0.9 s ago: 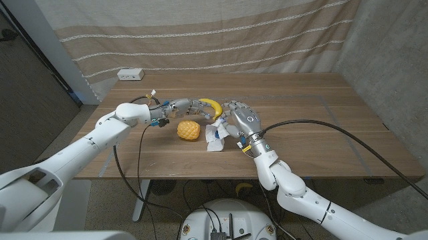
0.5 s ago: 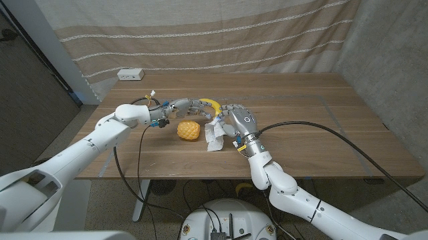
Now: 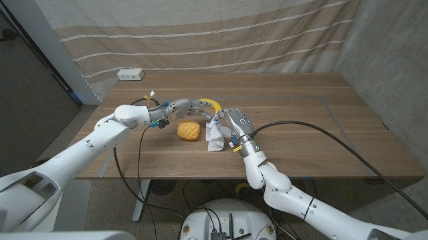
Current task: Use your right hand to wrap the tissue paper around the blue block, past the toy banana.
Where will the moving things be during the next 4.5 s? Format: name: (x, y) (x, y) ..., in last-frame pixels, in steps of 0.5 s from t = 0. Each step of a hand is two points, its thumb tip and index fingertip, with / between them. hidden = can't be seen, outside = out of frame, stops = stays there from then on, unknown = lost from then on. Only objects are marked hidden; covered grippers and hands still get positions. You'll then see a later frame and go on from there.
left robot hand: (211, 117)/(211, 105) (207, 114)/(209, 102) (202, 110)/(203, 99) (189, 93)/(188, 83) (184, 89)/(183, 78) (185, 87)/(183, 76) (184, 86)/(183, 75) (183, 85)/(183, 75) (183, 87)/(183, 75) (185, 90)/(185, 76)
right robot hand: (217, 124)/(216, 115) (213, 127)/(213, 119) (210, 129)/(211, 123) (209, 130)/(210, 123) (211, 130)/(210, 116) (217, 122)/(217, 109) (222, 114)/(224, 104) (228, 107)/(230, 100) (240, 100)/(241, 97) (251, 99)/(248, 95)

